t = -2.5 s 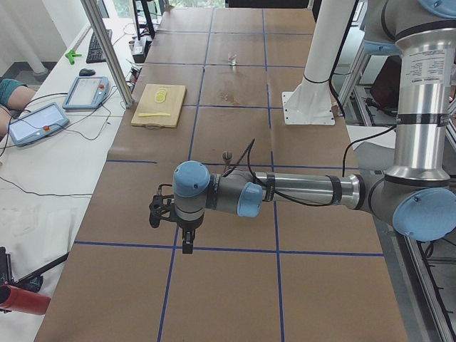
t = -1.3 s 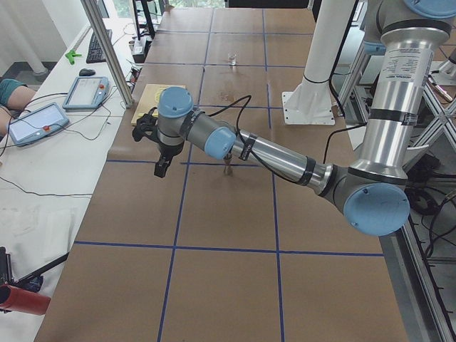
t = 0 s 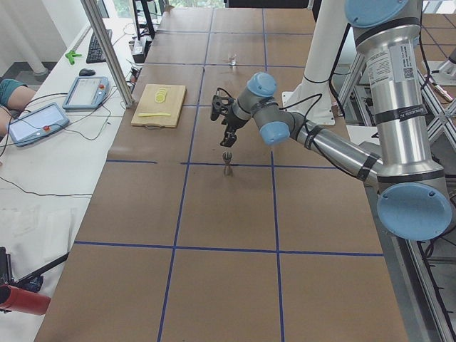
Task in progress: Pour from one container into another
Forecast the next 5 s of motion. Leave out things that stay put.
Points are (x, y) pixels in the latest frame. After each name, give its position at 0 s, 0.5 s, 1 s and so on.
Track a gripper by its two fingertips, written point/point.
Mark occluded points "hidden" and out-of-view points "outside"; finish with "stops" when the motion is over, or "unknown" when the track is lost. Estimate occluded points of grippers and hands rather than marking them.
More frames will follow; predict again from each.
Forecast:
robot's left gripper: (221, 145)/(223, 126) (249, 159)/(245, 141) (253, 169)/(248, 153) (247, 172)/(243, 156) (241, 172)/(237, 157) (235, 170)/(232, 154) (232, 174)/(229, 159) (230, 171)/(228, 158) (226, 170)/(225, 160) stops
robot's right gripper: (226, 5)/(227, 1) (225, 5)/(227, 2) (229, 10)/(231, 7) (229, 18)/(231, 14) (230, 18)/(233, 14) (230, 21)/(233, 17) stops

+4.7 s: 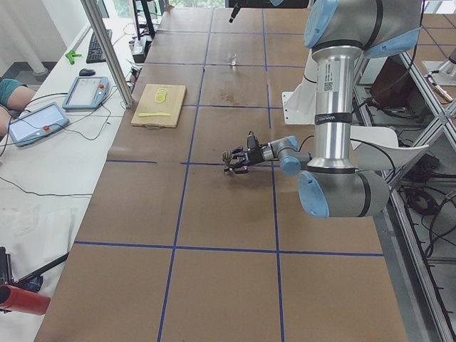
steel jigger: (227, 163) (227, 163) (227, 163) (227, 163) (227, 163) (226, 161) (225, 148) (225, 131) (225, 114) (223, 104) (220, 98)
robot's left gripper: (224, 170)/(223, 161) (222, 170)/(221, 161) (221, 170)/(220, 161) (220, 169)/(219, 162) (220, 168)/(219, 162) (219, 167)/(219, 163) (219, 158)/(219, 155) (219, 138)/(219, 135) (219, 119)/(219, 116) (215, 108)/(216, 105) (214, 104)/(215, 100)
robot's right gripper: (230, 24)/(233, 20) (230, 24)/(233, 20) (230, 24)/(233, 20) (230, 24)/(233, 20) (231, 24)/(234, 20) (231, 24)/(234, 20) (231, 24)/(234, 20) (230, 24)/(233, 19) (230, 23)/(233, 19) (230, 26)/(232, 21) (235, 42)/(236, 36)

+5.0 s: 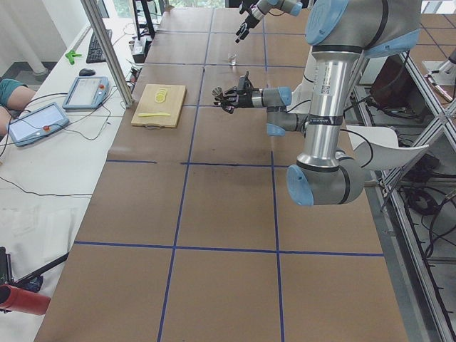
robot's right gripper: (236, 43)/(236, 36) (238, 50)/(238, 43) (236, 54)/(236, 46) (237, 56)/(237, 48) (236, 61)/(236, 53) (234, 65)/(235, 56) (233, 64)/(234, 56) (231, 63)/(232, 54) stops

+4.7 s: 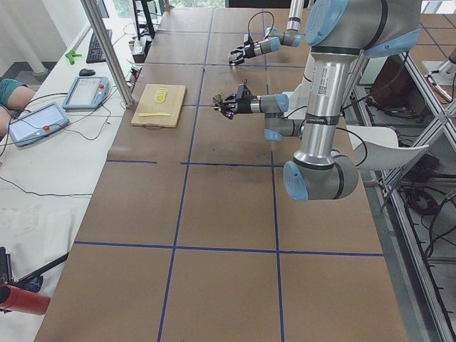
steel jigger: (220, 104) (220, 104) (220, 104) (220, 104) (220, 104) (220, 103) (220, 102) (226, 94) (233, 85) (240, 76) (240, 76)
robot's left gripper: (215, 109)/(216, 106) (215, 110)/(216, 106) (215, 110)/(216, 107) (215, 109)/(216, 106) (215, 109)/(216, 106) (215, 108)/(216, 105) (215, 107)/(216, 104) (226, 103)/(227, 100) (233, 87)/(235, 85) (238, 76)/(240, 74) (236, 83)/(239, 81)
robot's right gripper: (229, 64)/(230, 55) (228, 63)/(229, 57) (228, 64)/(229, 57) (228, 64)/(229, 58) (229, 64)/(230, 58) (228, 63)/(229, 59) (228, 60)/(229, 56) (229, 60)/(228, 54) (229, 66)/(226, 60) (225, 68)/(222, 62) (224, 63)/(220, 57)

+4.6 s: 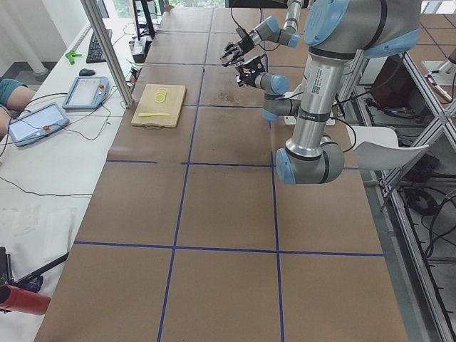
steel jigger: (242, 74) (240, 76) (238, 78) (236, 79) (234, 78) (232, 77) stops
robot's left gripper: (237, 77)/(240, 75) (236, 83)/(238, 82) (235, 84)/(237, 82) (232, 81)/(235, 80) (229, 81)/(231, 79) stops
robot's right gripper: (224, 67)/(220, 61) (224, 62)/(219, 56) (223, 59)/(219, 52) stops

